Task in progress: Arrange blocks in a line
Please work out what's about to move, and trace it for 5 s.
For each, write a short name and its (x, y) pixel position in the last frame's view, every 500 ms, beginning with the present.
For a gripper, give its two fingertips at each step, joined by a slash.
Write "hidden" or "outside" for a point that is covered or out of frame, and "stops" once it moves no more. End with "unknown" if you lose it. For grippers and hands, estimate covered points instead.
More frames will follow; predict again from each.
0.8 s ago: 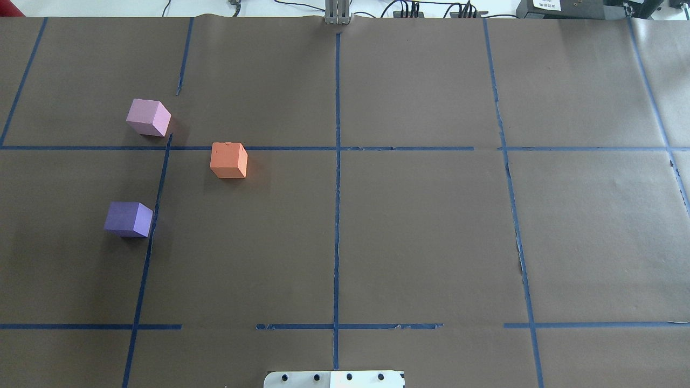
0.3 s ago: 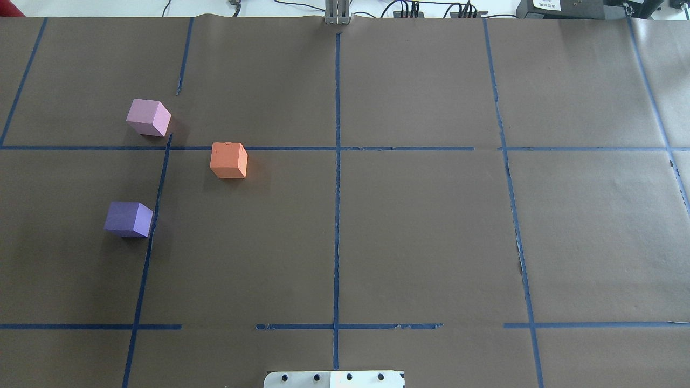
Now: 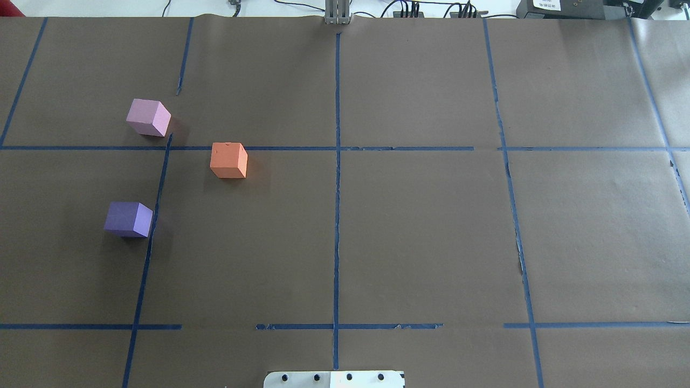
orange block: (229, 161) (229, 161) (229, 161) (229, 161) (229, 161) (218, 157) (201, 154) (177, 159) (154, 163) (138, 166) (142, 168)
robot's left gripper: outside (35, 92)/(73, 95) (175, 120)/(214, 117) (207, 147)/(245, 145) (211, 163)/(249, 161) (213, 167)/(247, 165) (176, 157)/(199, 157) (118, 170)/(141, 171) (124, 168)/(147, 169) (120, 167)/(152, 168) (94, 140)/(135, 141)

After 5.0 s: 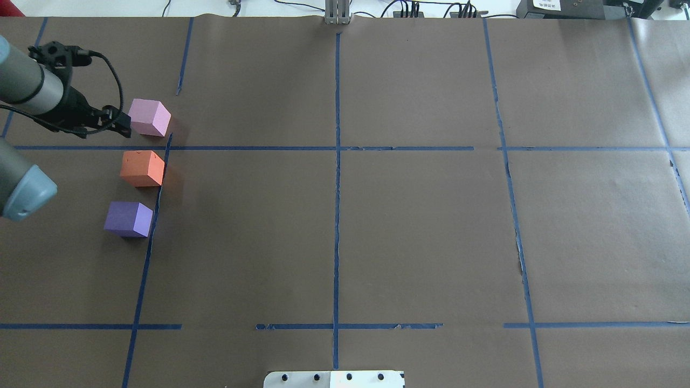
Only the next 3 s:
robot's left gripper: (87, 135)/(128, 136) outside outside outside outside stops

